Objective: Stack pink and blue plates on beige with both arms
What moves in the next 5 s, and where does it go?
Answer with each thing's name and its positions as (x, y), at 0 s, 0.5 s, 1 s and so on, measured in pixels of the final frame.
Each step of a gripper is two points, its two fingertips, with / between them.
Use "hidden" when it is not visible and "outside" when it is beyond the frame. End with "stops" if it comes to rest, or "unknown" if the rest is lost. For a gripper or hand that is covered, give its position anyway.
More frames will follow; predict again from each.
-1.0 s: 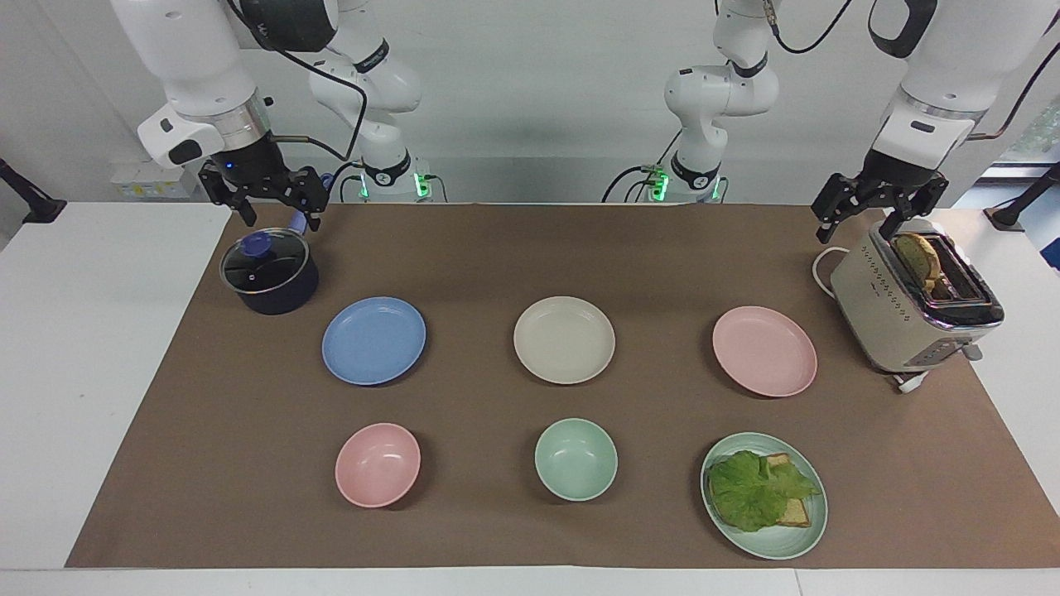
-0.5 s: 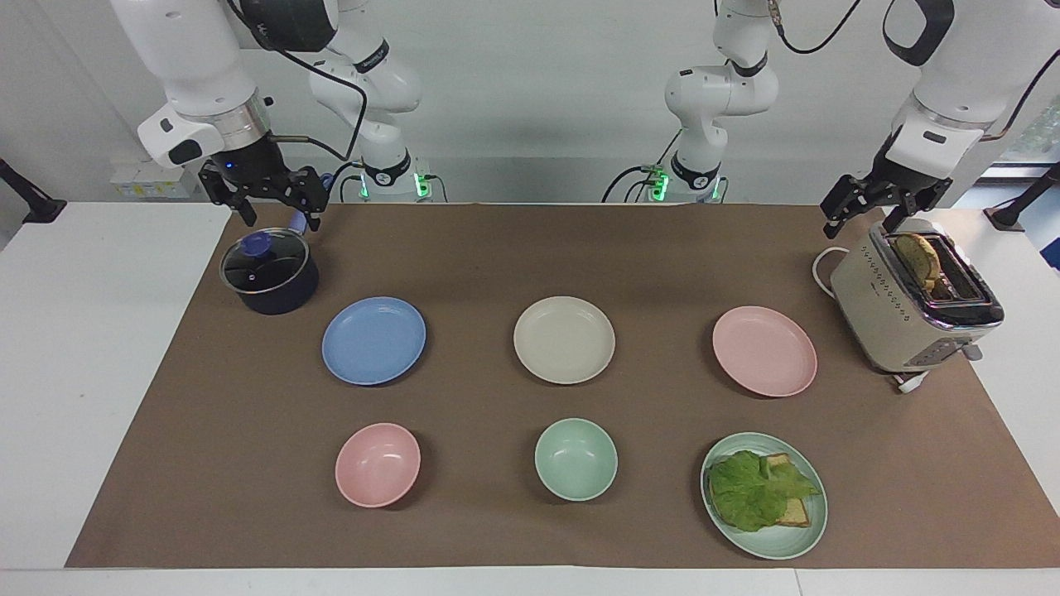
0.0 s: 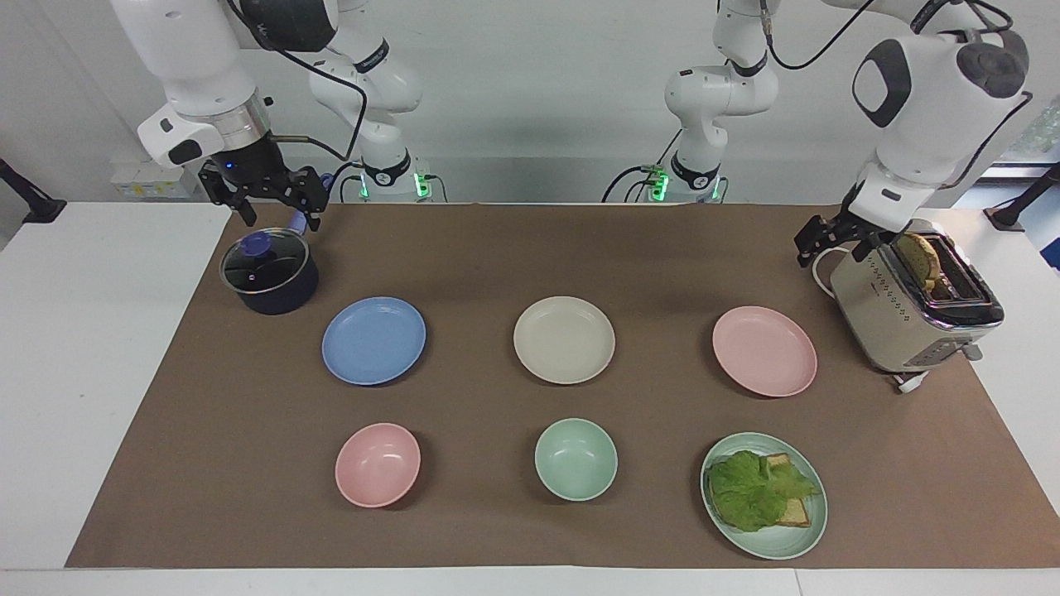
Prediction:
pink plate: (764, 351) (764, 351) (764, 351) (763, 351) (755, 346) (730, 340) (664, 334) (571, 341) stops
robot's left gripper: (805, 263)/(856, 257) (785, 310)/(828, 303) (787, 331)/(826, 322) (783, 335)/(816, 323) (788, 331)/(792, 329) (786, 317)/(788, 316) (688, 305)/(690, 304) (611, 323)/(621, 318) (652, 341)/(687, 326) (733, 329)/(777, 318) (792, 286)/(843, 285)
robot's right gripper: (254, 221)/(313, 226) (254, 221)/(313, 226) (254, 221)/(313, 226) (254, 221)/(313, 226) (253, 221)/(313, 226) (253, 221)/(312, 226) (250, 225)/(310, 229) (244, 234)/(303, 239) (244, 248)/(302, 253) (265, 291)/(315, 292) (273, 320)/(315, 321)

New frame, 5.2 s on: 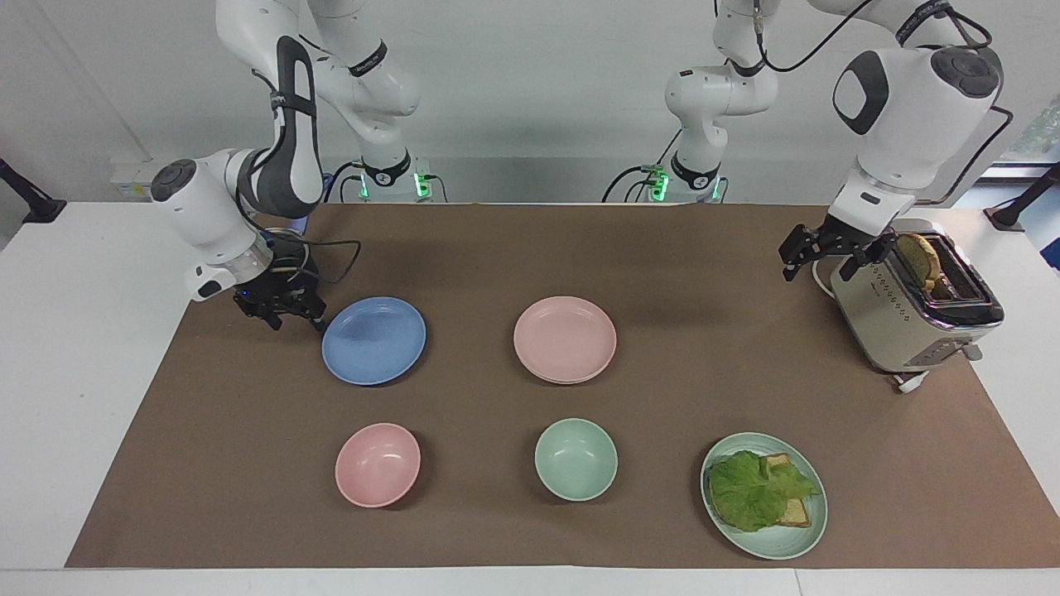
blue plate: (374, 339) (374, 339) (379, 341) (405, 337) (477, 322) (537, 319) (558, 328) (563, 335) stops
robot's left gripper: (791, 277)/(844, 276) (794, 270)/(847, 269) (807, 267)/(863, 267) stops
robot's right gripper: (280, 327)/(320, 328) (310, 335)/(341, 335) (336, 338)/(342, 337) (346, 333)/(347, 333) (433, 314)/(434, 314) (488, 306)/(489, 306) (511, 325)/(513, 325) (514, 328)/(516, 328) (501, 328)/(527, 328) (409, 308)/(456, 313) (300, 269)/(351, 274)

